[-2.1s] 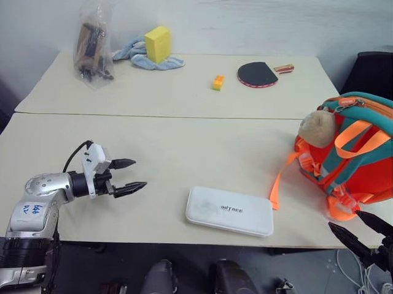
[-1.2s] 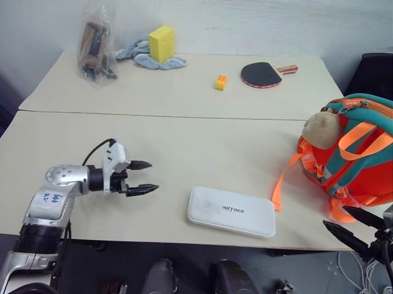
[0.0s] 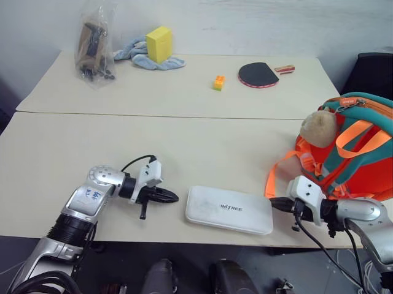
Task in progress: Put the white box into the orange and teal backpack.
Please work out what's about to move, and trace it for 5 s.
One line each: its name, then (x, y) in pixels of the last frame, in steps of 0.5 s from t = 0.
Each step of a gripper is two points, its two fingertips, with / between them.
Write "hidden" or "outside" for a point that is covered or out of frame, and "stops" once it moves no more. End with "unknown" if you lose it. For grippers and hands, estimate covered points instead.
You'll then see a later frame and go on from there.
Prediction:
white box: (230, 211) (230, 210) (221, 203) (223, 203) (216, 194) (221, 192) (224, 192) (210, 140) (213, 123) (205, 101) (206, 94)
orange and teal backpack: (356, 150) (356, 150) (356, 150) (360, 152) (367, 158) (364, 155) (360, 153) (359, 152) (361, 154) (357, 147) (323, 149)
beige plush keychain: (319, 129) (323, 131) (320, 129) (324, 131) (332, 135) (327, 133) (324, 132) (322, 131) (326, 132) (317, 118) (254, 127)
left gripper: (179, 200)/(177, 197) (179, 200)/(178, 198) (176, 200)/(175, 197) (181, 197)/(178, 198) (211, 198)/(206, 202) (211, 193)/(207, 197) (203, 193)/(200, 195) (192, 148)/(190, 151) (196, 133)/(193, 136) (192, 112)/(189, 115) (188, 106)/(185, 109)
right gripper: (268, 200)/(270, 202) (272, 212)/(274, 213) (262, 202)/(263, 204) (265, 206)/(266, 207) (255, 200)/(257, 202) (259, 204)/(260, 206) (262, 208)/(263, 209) (357, 200)/(362, 211) (335, 159)/(339, 171) (317, 149)/(321, 154) (265, 164)/(267, 167)

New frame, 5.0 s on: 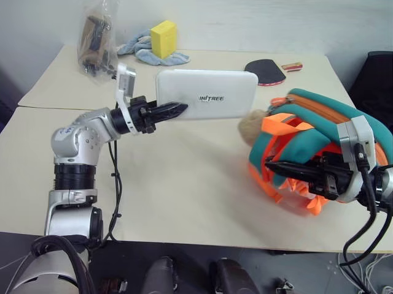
white box: (206, 94) (205, 90) (210, 97) (220, 101) (218, 99) (229, 124) (224, 86) (226, 93) (223, 118) (230, 139) hidden
orange and teal backpack: (323, 149) (308, 159) (304, 167) (306, 167) (306, 167) (308, 170) (304, 162) (306, 163) (310, 168) (310, 172) (303, 170)
beige plush keychain: (254, 127) (249, 148) (255, 162) (256, 160) (255, 160) (252, 162) (250, 153) (256, 161) (268, 179) (269, 190) (254, 185)
left gripper: (188, 106)/(185, 109) (181, 103)/(180, 104) (182, 111)/(181, 109) (193, 114)/(192, 110) (192, 111)/(192, 107) (205, 138)/(207, 130) (197, 106)/(197, 102) (196, 110)/(196, 107) (194, 131)/(195, 125) (203, 149)/(206, 141) (205, 158)/(211, 141)
right gripper: (265, 164)/(267, 167) (286, 186)/(288, 188) (308, 198)/(310, 200) (300, 198)/(303, 200) (300, 196)/(303, 198) (298, 194)/(301, 196) (295, 192)/(298, 193) (303, 195)/(306, 197) (317, 201)/(320, 203) (321, 205)/(323, 207) (306, 203)/(309, 204)

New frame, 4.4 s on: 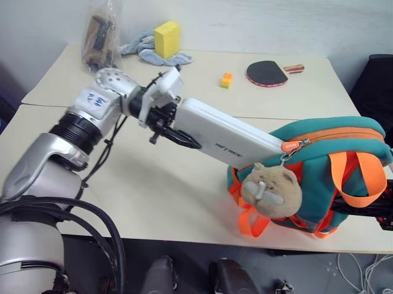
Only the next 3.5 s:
orange and teal backpack: (311, 172) (305, 170) (298, 168) (295, 166) (297, 164) (290, 165) (286, 169) (290, 163)
beige plush keychain: (272, 190) (257, 186) (242, 181) (233, 178) (238, 174) (237, 151) (193, 137) (208, 168)
left gripper: (202, 148)/(204, 141) (205, 156)/(210, 141) (207, 164)/(215, 141) (203, 166)/(212, 137) (228, 185)/(241, 153) (229, 154)/(236, 140) (187, 140)/(191, 130) (204, 171)/(208, 160)
right gripper: (324, 205)/(326, 207) (309, 203)/(312, 205) (294, 201)/(297, 203) (285, 200)/(288, 202) (283, 197)/(286, 198) (277, 197)/(280, 199) (278, 205)/(281, 207) (280, 194)/(283, 196)

